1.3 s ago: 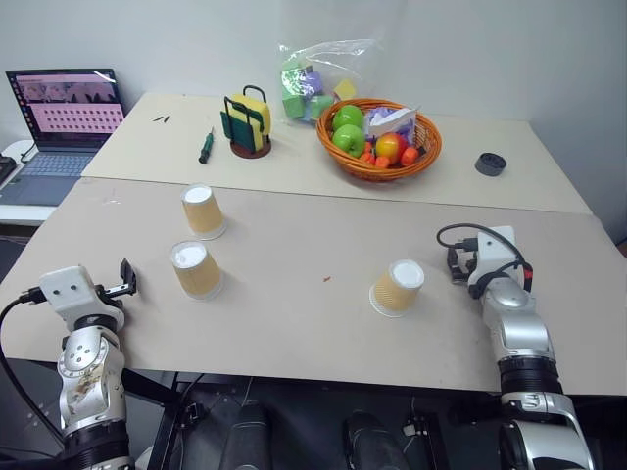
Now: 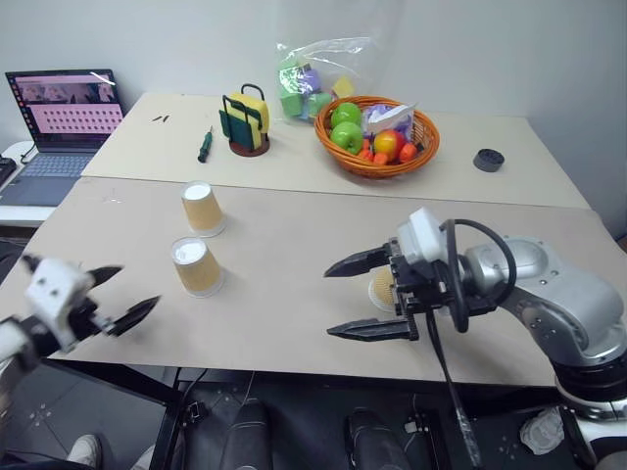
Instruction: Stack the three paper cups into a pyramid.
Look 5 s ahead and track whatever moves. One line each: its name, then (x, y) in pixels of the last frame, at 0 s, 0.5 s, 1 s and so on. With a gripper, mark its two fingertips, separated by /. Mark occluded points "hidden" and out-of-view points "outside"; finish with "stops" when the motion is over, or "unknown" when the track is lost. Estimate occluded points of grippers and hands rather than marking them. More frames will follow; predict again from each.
tan paper cup: (198, 269) (198, 269) (198, 269) (220, 256) (289, 256) (323, 264) (328, 265) (333, 264) stops
tan paper cup: (201, 210) (201, 210) (201, 210) (201, 210) (201, 210) (201, 210) (201, 210) (201, 210) (207, 204) (219, 201) (251, 223)
left gripper: (123, 267)/(161, 297) (175, 243)/(206, 275) (185, 243)/(214, 272) (208, 234)/(234, 259) (279, 235)/(300, 260) (296, 225)/(318, 259) (227, 224)/(268, 241) (181, 219)/(231, 220) (184, 196)/(230, 197) (198, 184)/(238, 186) (238, 201)/(268, 213)
right gripper: (323, 275)/(326, 332) (326, 271)/(326, 326) (329, 267)/(327, 321) (333, 260)/(328, 314) (339, 249)/(331, 301) (346, 240)/(335, 291) stops

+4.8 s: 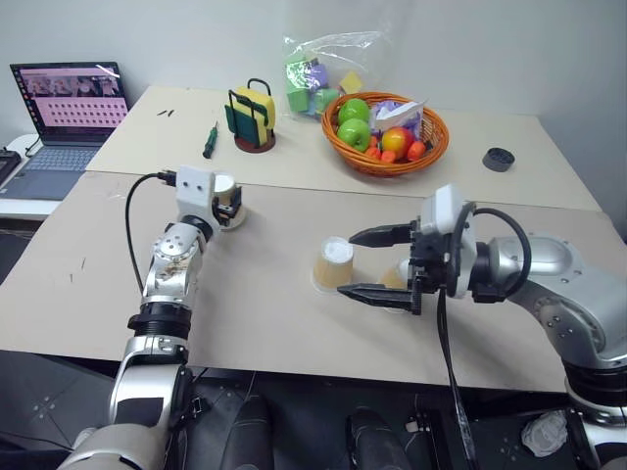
tan paper cup: (226, 202) (288, 255) (296, 259) (300, 262) (296, 262) stops
tan paper cup: (397, 286) (397, 286) (397, 286) (397, 286) (397, 286) (395, 284) (392, 279) (397, 264) (401, 211) (322, 208) (321, 227)
left gripper: (205, 182)/(240, 186) (289, 228)/(310, 255) (295, 231)/(317, 264) (295, 227)/(318, 267) (282, 201)/(300, 244) (277, 208)/(293, 254) (275, 223)/(290, 269) (277, 225)/(292, 272) (279, 227)/(294, 274) (281, 230)/(295, 277) (278, 231)/(293, 279)
right gripper: (348, 241)/(337, 289) (353, 239)/(339, 286) (359, 236)/(343, 283) (376, 237)/(359, 282) (436, 259)/(417, 295) (415, 262)/(400, 297) (401, 249)/(386, 283) (405, 234)/(391, 264) (409, 173)/(396, 212) (322, 167)/(320, 209) (319, 189)/(318, 227)

